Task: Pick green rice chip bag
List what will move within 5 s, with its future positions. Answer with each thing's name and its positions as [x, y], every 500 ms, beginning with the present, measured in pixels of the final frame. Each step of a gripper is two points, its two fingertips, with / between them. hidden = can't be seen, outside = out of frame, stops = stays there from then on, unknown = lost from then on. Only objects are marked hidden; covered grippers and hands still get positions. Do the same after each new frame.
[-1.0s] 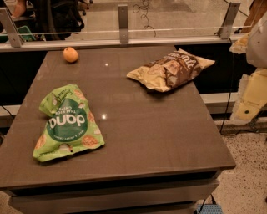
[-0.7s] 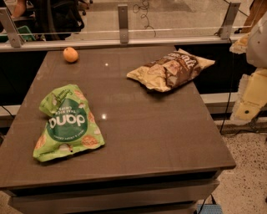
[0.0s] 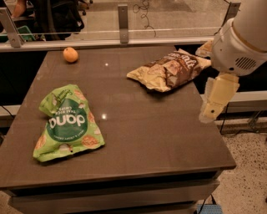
green rice chip bag: [68, 124] [68, 124] [68, 124] [68, 124] [68, 124] [68, 124] [66, 124] [64, 124] [61, 124] [57, 124] [58, 118]
robot gripper: [196, 53]/[205, 121] [163, 57]/[173, 121] [144, 57]/[155, 120] [132, 56]/[144, 119] [119, 56]/[137, 118] [90, 62]/[119, 117] [71, 71]/[105, 119] [57, 82]/[91, 122] [43, 92]/[78, 125] [44, 95]/[74, 123] [49, 91]/[73, 115]

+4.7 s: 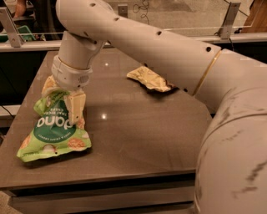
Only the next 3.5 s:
green rice chip bag: [56, 124] [59, 116] [63, 108] [64, 100] [64, 97] [63, 90] [61, 82] [60, 77]
robot gripper: [45, 96]/[73, 123] [51, 88]/[73, 111] [57, 81]/[73, 100] [59, 73]/[70, 90] [59, 69]/[68, 84] [57, 59]/[64, 74] [54, 50]/[60, 63] [53, 44]/[58, 56]

